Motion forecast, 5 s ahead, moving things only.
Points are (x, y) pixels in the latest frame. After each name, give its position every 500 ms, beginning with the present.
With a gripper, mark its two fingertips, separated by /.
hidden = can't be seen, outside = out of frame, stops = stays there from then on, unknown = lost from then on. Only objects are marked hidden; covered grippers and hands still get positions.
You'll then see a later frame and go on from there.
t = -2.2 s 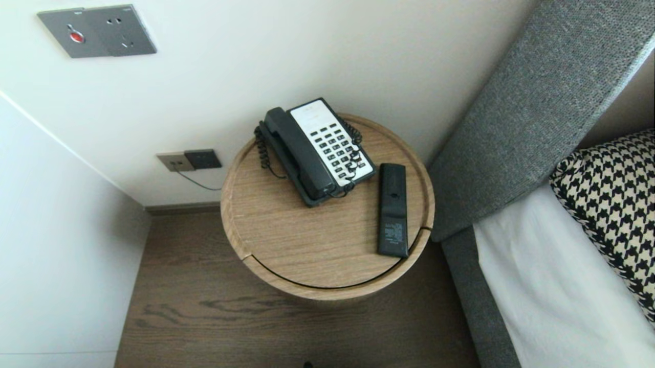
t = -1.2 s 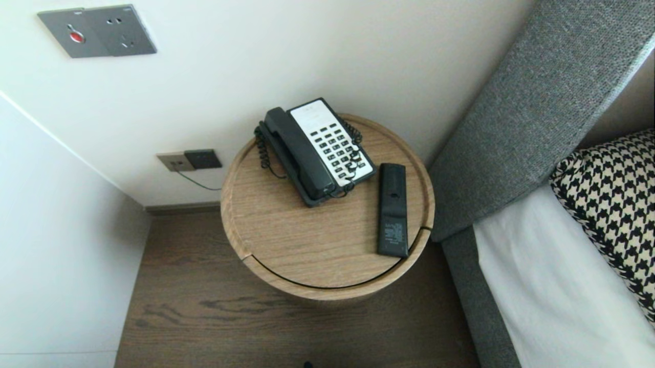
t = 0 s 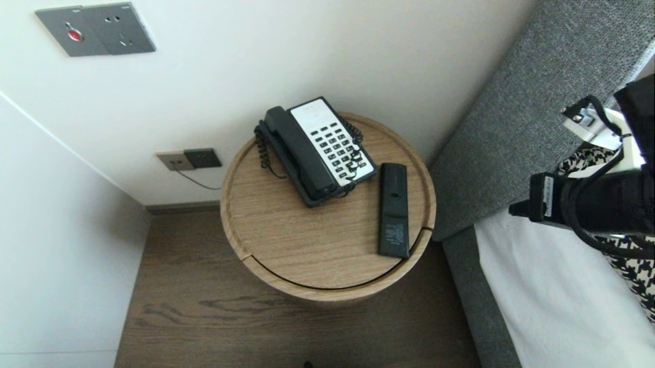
wooden drawer with curved front: (334, 234) (334, 234) (334, 234) (334, 234) (334, 234) (334, 234) (334, 234) (334, 238) (335, 245) (340, 269) (343, 290)
robot's right gripper: (514, 210)/(516, 210) (461, 208)/(463, 208) (404, 237)/(406, 237) (391, 284)/(393, 284) (381, 290)/(383, 290) (378, 282)/(379, 281) (378, 272)/(379, 272) (379, 275)/(380, 274) (382, 285)/(383, 285) (387, 309)/(389, 308) (396, 335)/(398, 334)

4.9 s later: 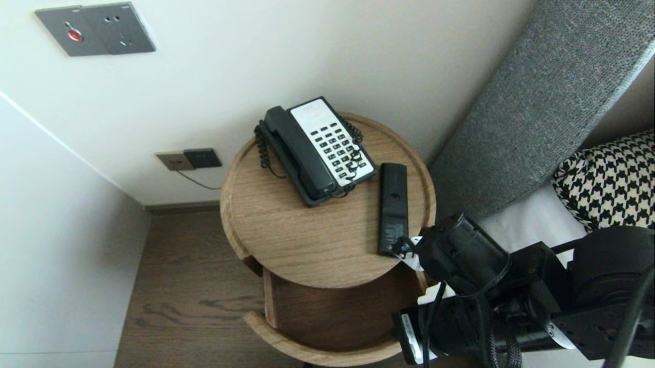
wooden drawer with curved front: (343, 287) (346, 305) (349, 324) (351, 333) stops
robot's right gripper: (395, 332)/(397, 332) (406, 356)/(408, 355) outside outside outside outside outside (437, 293)/(439, 293) (431, 229)/(433, 229) (416, 198)/(418, 198) (395, 199)/(405, 200)

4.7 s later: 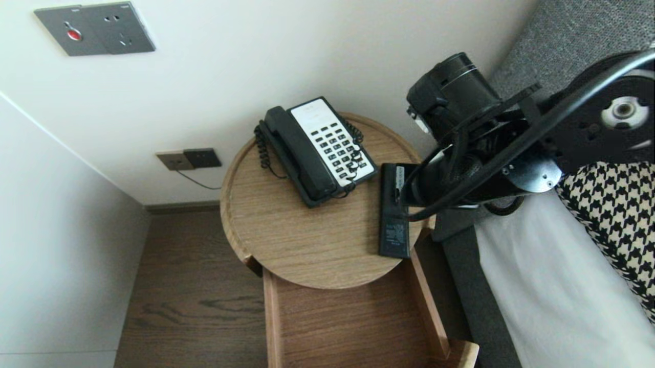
black remote control: (393, 210) (393, 210) (393, 210) (393, 210) (393, 210) (393, 210) (394, 210) (401, 211) (417, 207) (422, 231) (432, 285)
robot's right gripper: (407, 197)/(408, 197) (389, 199)/(413, 201) (377, 201)/(423, 203) (370, 196)/(422, 200) (365, 200)/(419, 203) (371, 202)/(413, 204) (380, 203)/(407, 204) (387, 202)/(415, 203) (402, 196)/(431, 198) (406, 215)/(439, 212) (404, 264)/(438, 256)

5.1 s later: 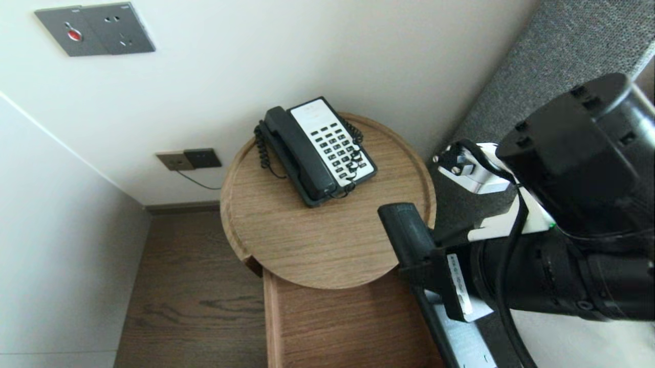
black remote control: (434, 293) (444, 333) (426, 351) (404, 363) (380, 367) (362, 367) (349, 365) (343, 363) (341, 353) (341, 348) (341, 344)
robot's right gripper: (405, 273)/(439, 263) (417, 338)/(446, 306) (431, 364)/(450, 321) outside/(413, 338) outside/(388, 350) outside/(368, 352) outside/(355, 343) outside/(342, 342) outside/(342, 334) (326, 360)/(337, 326) (329, 356)/(340, 324)

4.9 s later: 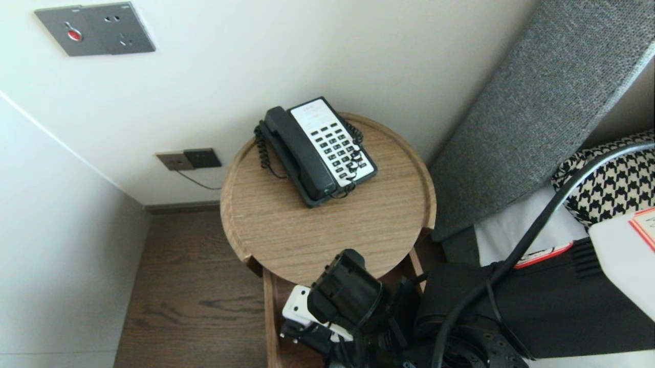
robot's right gripper: (329, 357)/(340, 324) (329, 355)/(340, 324) (329, 348)/(340, 319) (329, 341)/(340, 314) (328, 340)/(340, 313) (326, 348)/(343, 306) (327, 348)/(348, 296) (333, 341)/(357, 286) (343, 348)/(369, 284) (363, 351)/(389, 281) (391, 349)/(419, 275)

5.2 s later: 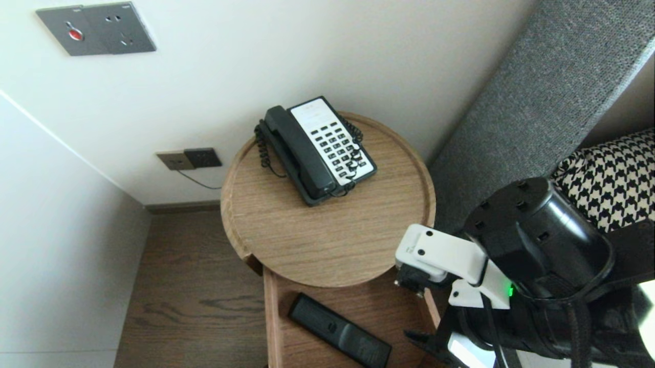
black remote control: (340, 332) (340, 332) (340, 332) (340, 332) (340, 332) (340, 332) (340, 332) (335, 311) (327, 278) hidden hidden
wooden drawer with curved front: (350, 325) (350, 325) (350, 325) (350, 325) (350, 325) (350, 325) (350, 325) (347, 305) (340, 273) (336, 252) (334, 239)
robot's right gripper: (408, 333)/(433, 273) (473, 292)/(475, 289) (515, 312)/(517, 311) (494, 355)/(496, 354) outside outside outside (446, 360)/(447, 360) (419, 321)/(420, 321) (409, 290)/(410, 290) (408, 270)/(409, 270)

